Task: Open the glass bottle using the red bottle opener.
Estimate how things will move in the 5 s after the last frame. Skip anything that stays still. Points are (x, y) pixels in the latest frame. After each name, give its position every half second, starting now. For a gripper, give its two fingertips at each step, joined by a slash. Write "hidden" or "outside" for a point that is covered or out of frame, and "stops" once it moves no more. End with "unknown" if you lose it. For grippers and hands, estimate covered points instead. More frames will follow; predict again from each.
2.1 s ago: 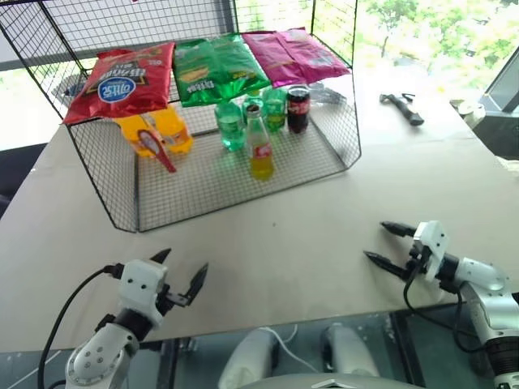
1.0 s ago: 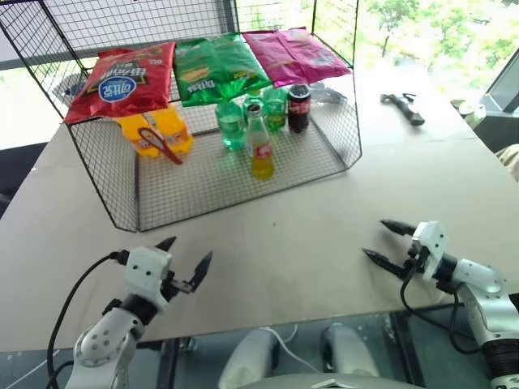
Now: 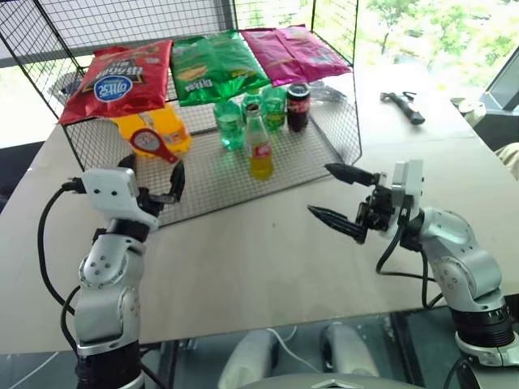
red bottle opener: (152, 144) (151, 143) (151, 143) (153, 143) (159, 138) (165, 134) (194, 148) (257, 198) (283, 225) (286, 228) (289, 232)
left gripper: (133, 154)/(181, 160) (130, 149)/(176, 151) (130, 147)/(173, 145) (132, 143)/(171, 138) (146, 139)/(169, 135) (159, 135)/(168, 131) (192, 149)/(197, 145) (257, 196)/(261, 196) (284, 221)/(288, 222) (286, 224)/(290, 226) (289, 227)/(293, 229)
right gripper: (324, 165)/(307, 206) (321, 165)/(304, 205) (319, 163)/(301, 204) (317, 161)/(298, 203) (315, 160)/(297, 202) (314, 158)/(295, 202) (314, 165)/(295, 203) (307, 211)/(290, 245) (299, 241)/(286, 273) (296, 248)/(285, 275) (292, 254)/(285, 277)

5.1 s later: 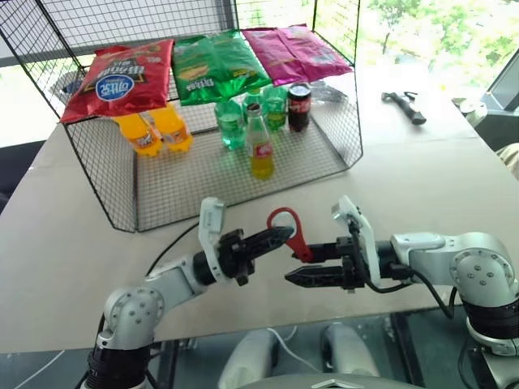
red bottle opener: (289, 233) (289, 232) (295, 224) (326, 183) (362, 134) (356, 135) (350, 141) (347, 146) (345, 145) (343, 138) (341, 137)
glass bottle of orange soda: (259, 146) (259, 146) (259, 146) (259, 146) (259, 146) (259, 146) (259, 146) (259, 145) (259, 147) (247, 170) (244, 191)
red metal bottle cap: (254, 108) (254, 108) (254, 108) (254, 108) (254, 108) (254, 108) (254, 108) (254, 106) (254, 111) (240, 132) (236, 156)
left gripper: (289, 228)/(294, 229) (290, 228)/(294, 229) (288, 223)/(294, 227) (267, 198)/(284, 212) (218, 174)/(248, 186) (223, 155)/(255, 166) (232, 142)/(265, 152) (246, 137)/(279, 145) (251, 139)/(282, 145) (241, 162)/(273, 169) (240, 181)/(275, 189)
right gripper: (291, 255)/(285, 277) (291, 260)/(286, 274) (294, 254)/(292, 260) (320, 207)/(317, 210) (358, 150)/(353, 153) (355, 149)/(349, 152) (351, 153)/(344, 155) (348, 156)/(342, 160) (345, 155)/(339, 159) (344, 151)/(338, 154) (342, 150)/(336, 153)

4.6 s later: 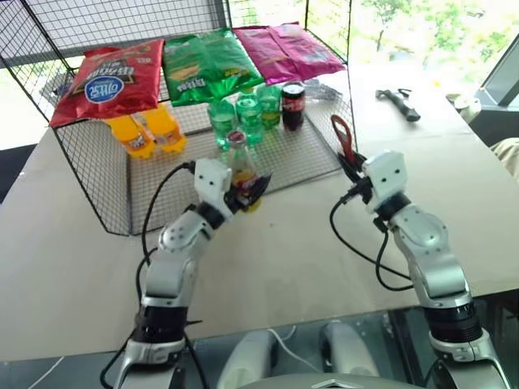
red bottle opener: (343, 137) (340, 138) (337, 139) (335, 141) (318, 149) (281, 164) (248, 177) (242, 180) (242, 171) (243, 174) (244, 177)
glass bottle of orange soda: (244, 175) (244, 195) (245, 202) (245, 203) (244, 206) stops
red metal bottle cap: (236, 137) (236, 161) (240, 167) (238, 170) (236, 175) stops
left gripper: (238, 168)/(271, 174) (241, 185)/(276, 192) (239, 176)/(280, 189) (234, 172)/(275, 184) (233, 177)/(269, 183) (233, 178)/(269, 185) (232, 181)/(269, 189) stops
right gripper: (344, 150)/(337, 153) (342, 150)/(335, 153) (340, 151)/(334, 155) (338, 153)/(332, 157) (324, 156)/(318, 161) (290, 163)/(288, 169) (260, 168)/(260, 176) (255, 164)/(255, 172) (255, 146)/(255, 154) (255, 156)/(255, 164) (255, 165)/(255, 173)

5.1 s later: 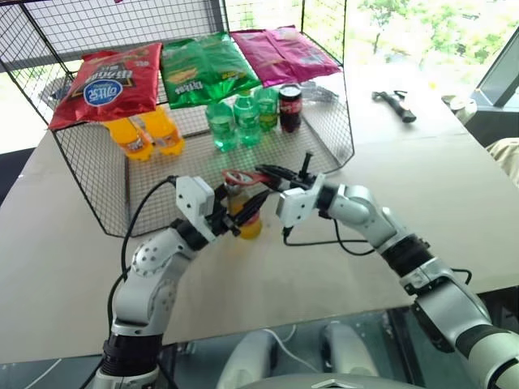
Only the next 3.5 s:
red bottle opener: (244, 177) (248, 164) (252, 150) (249, 169) (235, 144) (233, 134) (252, 136) (281, 148)
left gripper: (232, 182)/(269, 190) (233, 181)/(270, 190) (235, 181)/(271, 190) (235, 181)/(272, 190) (236, 181)/(272, 190) (236, 181)/(272, 190) (238, 193)/(278, 207) (233, 193)/(272, 213)
right gripper: (255, 167)/(255, 174) (261, 150)/(261, 158) (266, 133)/(266, 141) (261, 156)/(262, 164) (250, 121)/(251, 130) (248, 107)/(250, 117) (265, 129)/(266, 137) (290, 157)/(285, 164)

